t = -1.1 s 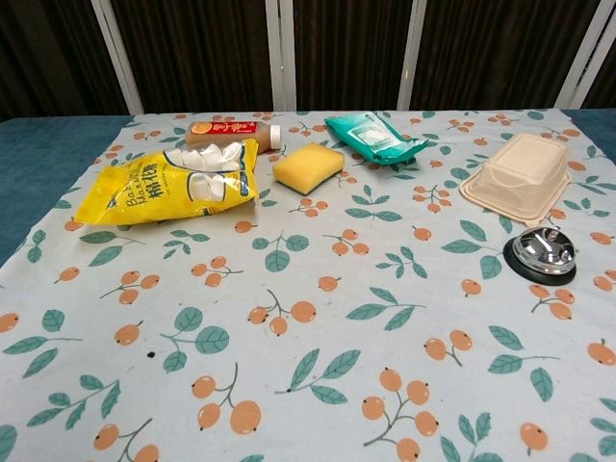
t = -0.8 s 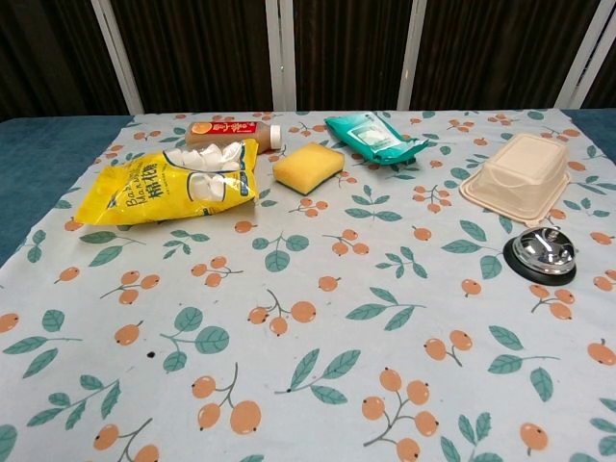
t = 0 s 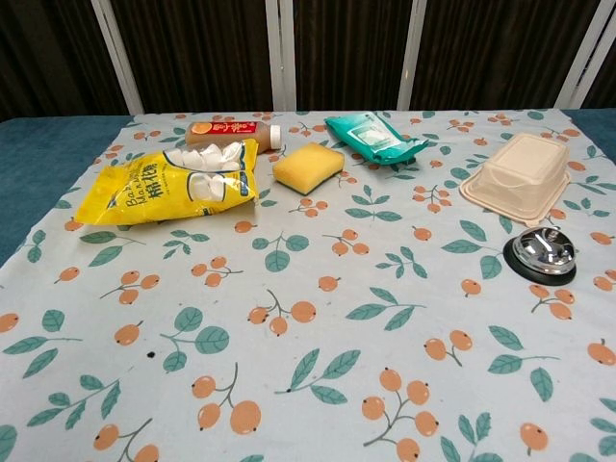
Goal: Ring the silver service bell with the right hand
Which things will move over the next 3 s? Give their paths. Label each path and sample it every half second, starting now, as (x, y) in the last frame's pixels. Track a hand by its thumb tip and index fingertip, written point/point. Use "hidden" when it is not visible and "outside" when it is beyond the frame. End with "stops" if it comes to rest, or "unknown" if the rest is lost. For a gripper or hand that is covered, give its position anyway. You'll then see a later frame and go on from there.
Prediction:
right robot hand: outside (614, 158)/(579, 122) (567, 187)/(500, 158) (526, 212)/(470, 185) (523, 224)/(467, 196) (529, 188)/(467, 157) outside

